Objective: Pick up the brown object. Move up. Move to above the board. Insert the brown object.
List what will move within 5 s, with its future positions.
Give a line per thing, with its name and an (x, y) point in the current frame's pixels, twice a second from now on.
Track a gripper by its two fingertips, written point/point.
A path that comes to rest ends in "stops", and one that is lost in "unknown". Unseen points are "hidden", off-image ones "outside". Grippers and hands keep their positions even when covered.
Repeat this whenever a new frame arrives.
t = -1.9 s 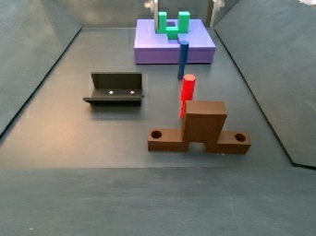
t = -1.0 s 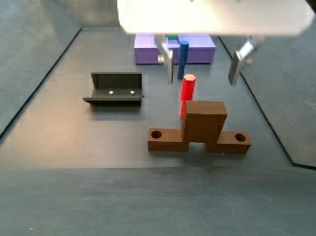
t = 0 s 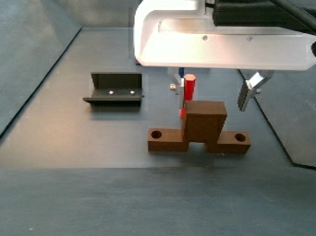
brown T-shaped block with two holes: (200, 130) (200, 130) (200, 130) (204, 131) (206, 132) (205, 129) (207, 130) (213, 109) (234, 45) (243, 7) hidden
gripper: (181, 103)/(237, 107) (178, 114)/(229, 118) (179, 121)/(229, 125) (180, 127)/(228, 130) (193, 129)/(215, 131) (192, 126)/(214, 128) (194, 127)/(216, 128) (198, 107)/(223, 109) (215, 39)/(248, 40) outside outside

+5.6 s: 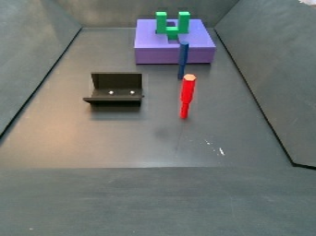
brown T-shaped block with two holes: hidden hidden hidden hidden hidden (186, 1) (179, 2) (175, 5) (173, 8) (173, 12) (173, 16)
gripper: outside outside outside outside outside outside outside outside outside outside/(170, 3) (171, 4)/(171, 7)

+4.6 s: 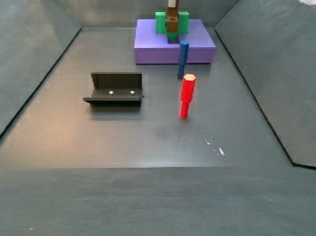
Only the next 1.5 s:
brown T-shaped block with two holes: (173, 13) (173, 17) (174, 20) (173, 23)
gripper: (170, 0)/(170, 4) (171, 6)/(172, 9) (171, 11)/(172, 15) (169, 13)/(170, 17)

